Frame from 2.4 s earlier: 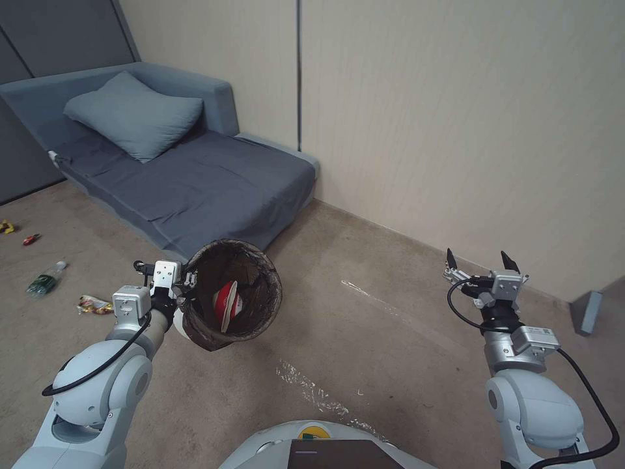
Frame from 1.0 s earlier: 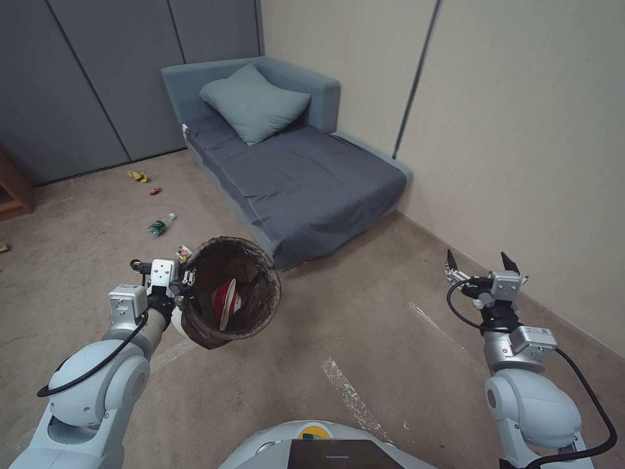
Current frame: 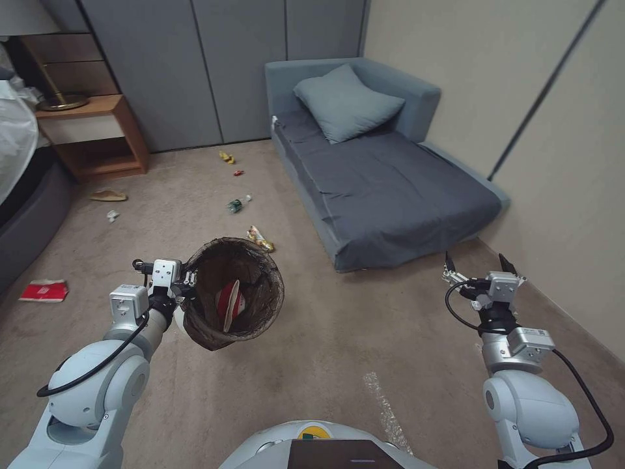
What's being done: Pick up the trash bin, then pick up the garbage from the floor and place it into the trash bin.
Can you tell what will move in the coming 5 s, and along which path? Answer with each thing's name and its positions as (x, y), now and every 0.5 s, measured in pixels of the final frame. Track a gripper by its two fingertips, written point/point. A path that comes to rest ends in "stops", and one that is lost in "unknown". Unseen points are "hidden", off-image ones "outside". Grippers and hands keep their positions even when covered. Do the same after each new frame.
long colorful snack wrapper: (261, 239) (297, 238) (334, 236) (333, 236) (333, 238) (336, 259) (339, 286) (343, 324) (347, 353) (349, 360) (349, 360)
clear plastic bottle with green label: (238, 204) (279, 201) (319, 198) (319, 198) (318, 199) (320, 214) (322, 232) (323, 257) (325, 274) stops
robot's right gripper: (502, 257)/(450, 253) (502, 257)/(451, 253) (503, 258)/(451, 254) (506, 259)/(454, 255) (502, 260)/(450, 256) (499, 260)/(448, 257) (500, 260)/(448, 257) (500, 260)/(448, 257) (500, 258)/(448, 255) (493, 263)/(442, 260) (487, 267)/(438, 265)

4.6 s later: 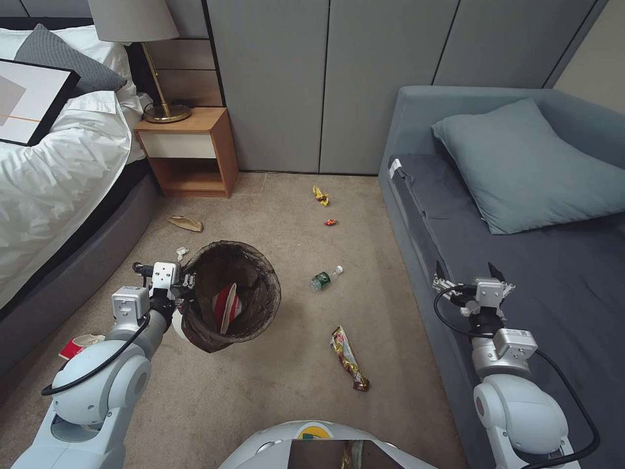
robot's right gripper: (490, 266)/(439, 263) (487, 267)/(437, 265) (488, 268)/(438, 265) (487, 269)/(437, 267) (482, 270)/(433, 268) (435, 273)/(394, 275) (400, 282)/(367, 291) (374, 303)/(346, 313) (358, 314)/(331, 325) (354, 330)/(328, 341) (358, 343)/(332, 354)

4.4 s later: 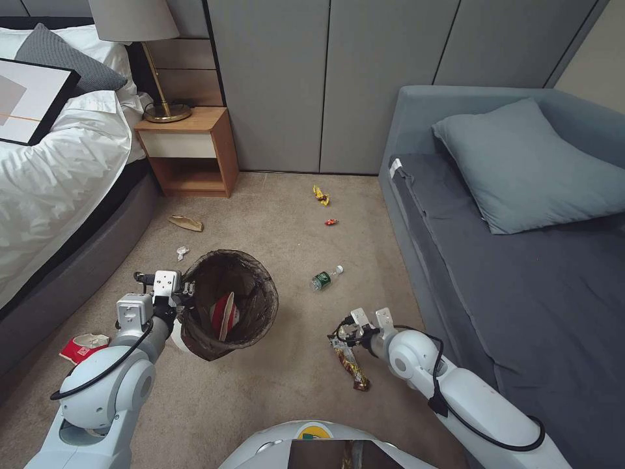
long colorful snack wrapper: (349, 360) (349, 360) (349, 360) (350, 359) (354, 358) (362, 351) (378, 318) (365, 272) (327, 240) (276, 237) (248, 258)
robot's right gripper: (355, 327)/(328, 337) (358, 341)/(332, 352) (360, 348)/(335, 360) (348, 351)/(329, 359) (340, 355)/(333, 357) (351, 350)/(351, 350) (369, 315)/(369, 315) (354, 260)/(354, 260) (316, 234)/(316, 234) (260, 241)/(260, 241) (230, 259)/(230, 259)

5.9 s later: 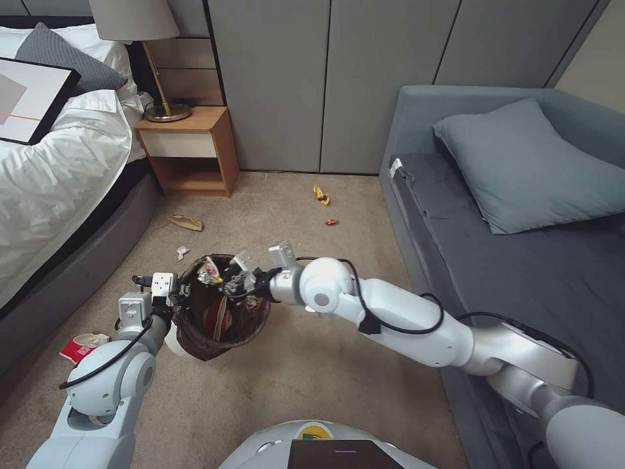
long colorful snack wrapper: (229, 283) (225, 287) (226, 295) (225, 315) (224, 322) (226, 323) stops
clear plastic bottle with green label: hidden (326, 278) (326, 278) hidden (326, 278) (326, 278) (326, 278) (326, 278) (326, 280) (327, 290) (328, 300)
robot's right gripper: (210, 289)/(210, 289) (207, 290)/(207, 290) (216, 282)/(200, 293) (229, 268)/(197, 288) (288, 238)/(259, 250) (399, 233)/(366, 237) (472, 268)/(430, 263) (491, 267)/(446, 260) (485, 267)/(441, 259) (480, 265)/(438, 257) (478, 265)/(436, 257)

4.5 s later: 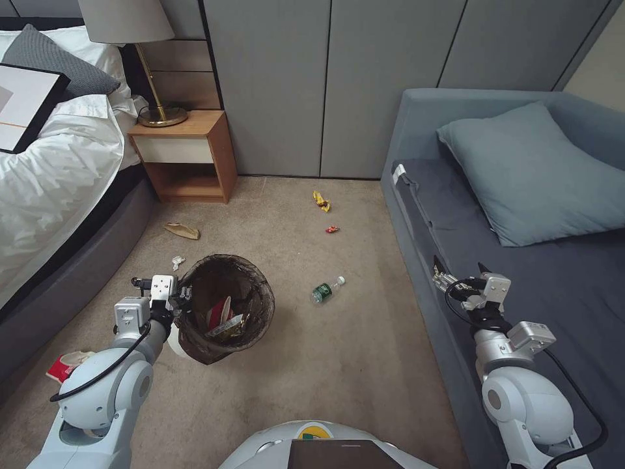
clear plastic bottle with green label: (327, 290) (328, 300) (328, 309) (328, 311) stops
robot's right gripper: (480, 265)/(438, 257) (478, 265)/(436, 257) (436, 254)/(398, 253) (396, 237)/(364, 239) (378, 257)/(350, 255) (366, 281)/(339, 278) (350, 297)/(325, 291) (349, 305)/(325, 298) (352, 309)/(328, 300) (347, 308)/(323, 300) (344, 316)/(324, 309)

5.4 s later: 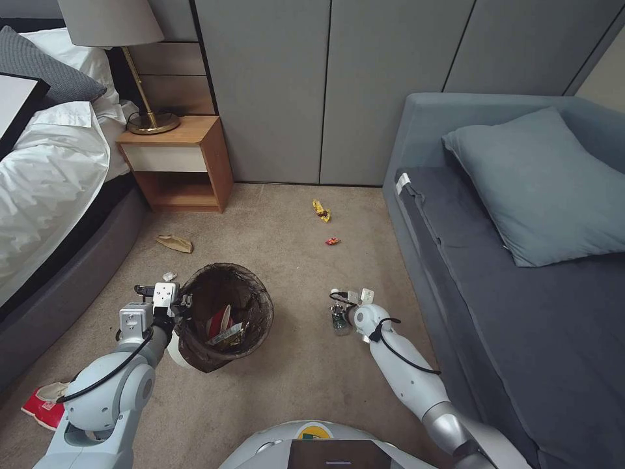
clear plastic bottle with green label: (339, 314) (343, 309) (362, 275) (336, 246) (298, 245) (268, 262) (238, 279) (214, 293) (213, 300) (211, 312) (206, 314)
robot's right gripper: (339, 314)/(329, 311) (342, 306)/(335, 303) (362, 277)/(353, 275) (333, 241)/(324, 245) (293, 242)/(284, 250) (242, 262)/(233, 270) (234, 281)/(225, 287) (206, 295)/(195, 301) (220, 290)/(197, 304) (232, 276)/(199, 293) (312, 230)/(282, 238)

